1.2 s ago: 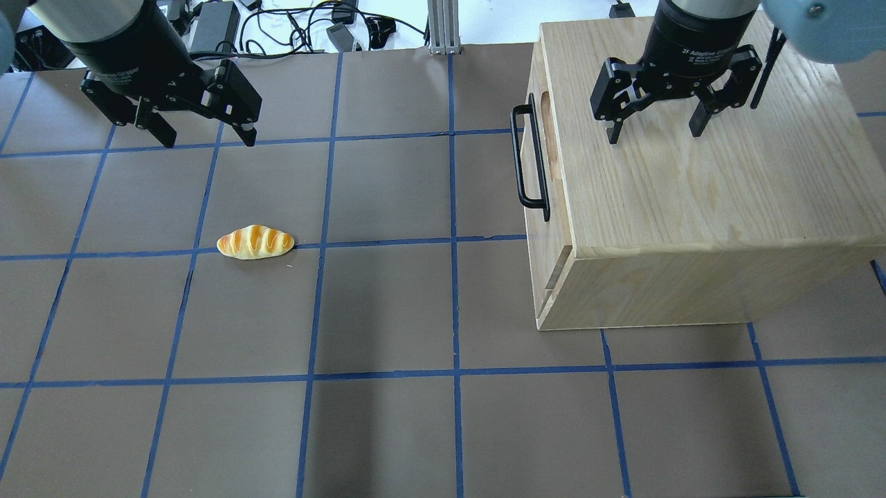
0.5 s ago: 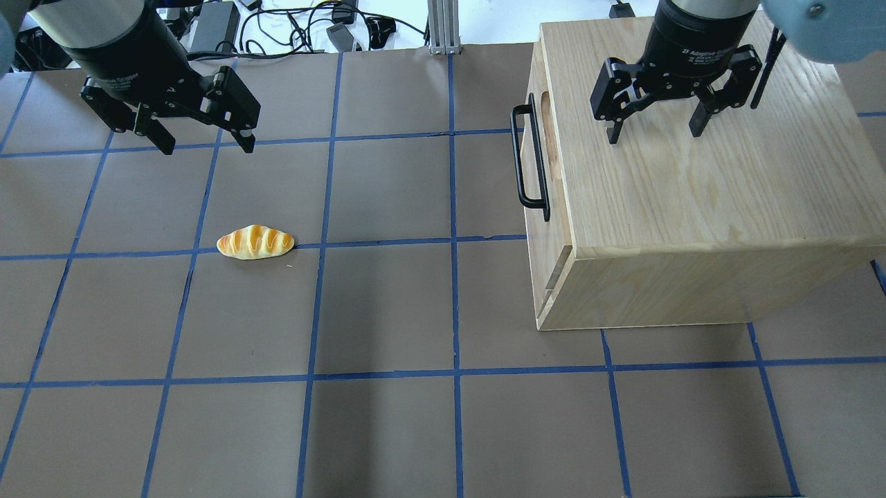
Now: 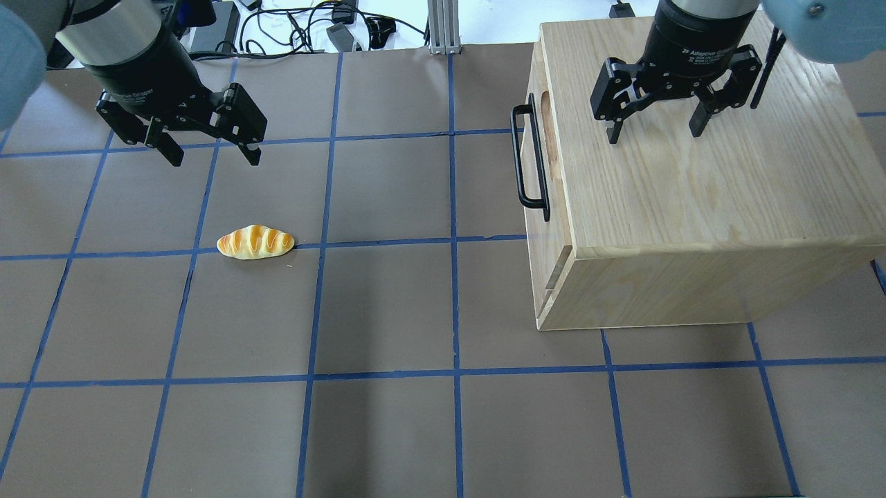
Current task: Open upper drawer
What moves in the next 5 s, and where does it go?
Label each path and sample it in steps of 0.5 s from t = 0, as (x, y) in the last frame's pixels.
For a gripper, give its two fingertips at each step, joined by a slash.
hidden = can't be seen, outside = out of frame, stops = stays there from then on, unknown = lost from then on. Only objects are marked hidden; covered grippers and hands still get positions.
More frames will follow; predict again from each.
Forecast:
upper wooden drawer with black handle: (664, 162) (664, 162) (664, 162) (664, 162) (664, 162) (664, 162) (664, 162) (661, 162) (642, 163) (616, 164) (585, 165)
robot's left gripper: (184, 160)/(255, 160) (205, 152)/(273, 148) (300, 145)/(362, 131) (412, 143)/(469, 115) (457, 154)/(513, 126) (469, 168)/(525, 142) (475, 178)/(531, 154) (471, 180)/(526, 159) (453, 177)/(509, 160) (424, 169)/(480, 154) (389, 164)/(445, 150)

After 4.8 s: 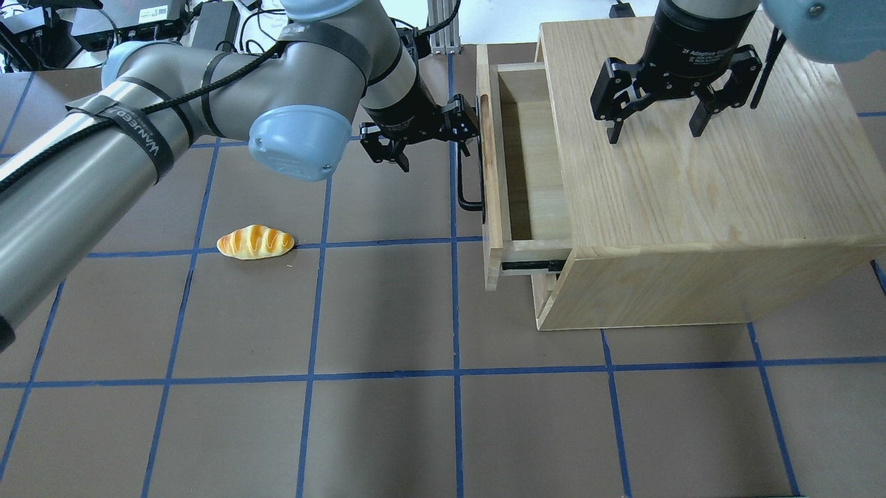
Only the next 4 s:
upper wooden drawer with black handle: (602, 165) (565, 166) (536, 167) (513, 169) (490, 170) (482, 170) stops
robot's left gripper: (409, 166)/(464, 152) (368, 163)/(424, 150) (348, 174)/(404, 163) (328, 174)/(384, 166) (301, 174)/(357, 165) (251, 158)/(312, 147) (168, 147)/(244, 144) (174, 141)/(251, 140) (175, 135)/(251, 134)

